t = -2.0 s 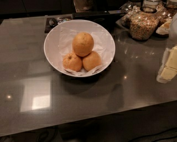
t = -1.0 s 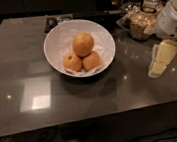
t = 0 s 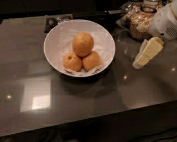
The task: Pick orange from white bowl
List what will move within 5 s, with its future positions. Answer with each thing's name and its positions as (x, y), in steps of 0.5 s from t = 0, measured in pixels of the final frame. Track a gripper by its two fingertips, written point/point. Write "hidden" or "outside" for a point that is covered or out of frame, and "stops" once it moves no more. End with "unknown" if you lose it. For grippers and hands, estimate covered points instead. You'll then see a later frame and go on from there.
robot gripper with yellow fingers: (136, 66)/(138, 28) (129, 62)/(130, 27) (129, 62)/(129, 27) (117, 64)/(117, 32) (111, 64)/(111, 32) (108, 63)/(108, 31) (105, 62)/(104, 29) (103, 61)/(101, 29) (99, 61)/(97, 30) (95, 60)/(93, 32) (94, 60)/(91, 33)

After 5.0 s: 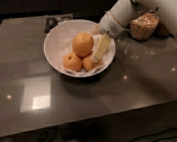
large orange: (83, 44) (83, 44) (83, 44) (83, 44) (83, 44) (83, 44) (83, 44) (83, 44) (83, 44) (79, 43) (76, 41)
robot gripper with yellow fingers: (94, 60)/(91, 33) (92, 59)/(90, 34) (92, 58)/(90, 35) (91, 57)/(89, 34) (88, 57)/(85, 34) (85, 56)/(82, 33) (82, 55)/(80, 35) (81, 53)/(81, 36) (81, 53)/(81, 36) (77, 53)/(77, 34) (73, 52)/(73, 31)

